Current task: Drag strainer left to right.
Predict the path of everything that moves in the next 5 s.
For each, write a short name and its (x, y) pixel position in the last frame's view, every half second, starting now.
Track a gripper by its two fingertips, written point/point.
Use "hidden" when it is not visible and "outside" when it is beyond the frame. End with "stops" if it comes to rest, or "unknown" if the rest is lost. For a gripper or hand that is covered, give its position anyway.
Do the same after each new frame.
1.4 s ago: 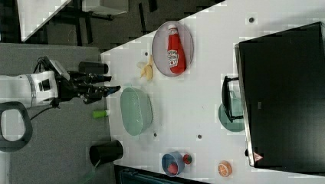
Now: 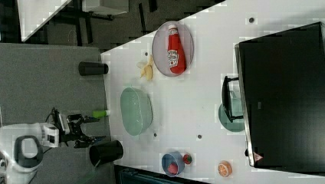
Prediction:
green oval strainer: (136, 111) (136, 111) (136, 111) (136, 111) (137, 111) (140, 111) (147, 112) (154, 112) (164, 108) (171, 108) (181, 107)
robot gripper: (100, 119)/(106, 137) (115, 117)/(120, 134) (130, 110)/(133, 128) (140, 102)/(142, 121) (141, 101)/(143, 121) (144, 101)/(146, 121) (151, 100)/(153, 121) (159, 100)/(161, 121) (170, 95)/(171, 118) (176, 94)/(179, 117) (188, 93)/(190, 117)

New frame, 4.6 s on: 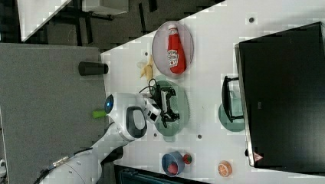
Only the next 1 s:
green oval strainer: (172, 108) (182, 107) (192, 106)
robot gripper: (176, 94)/(179, 117) (189, 93)/(191, 117) (203, 92)/(203, 118)

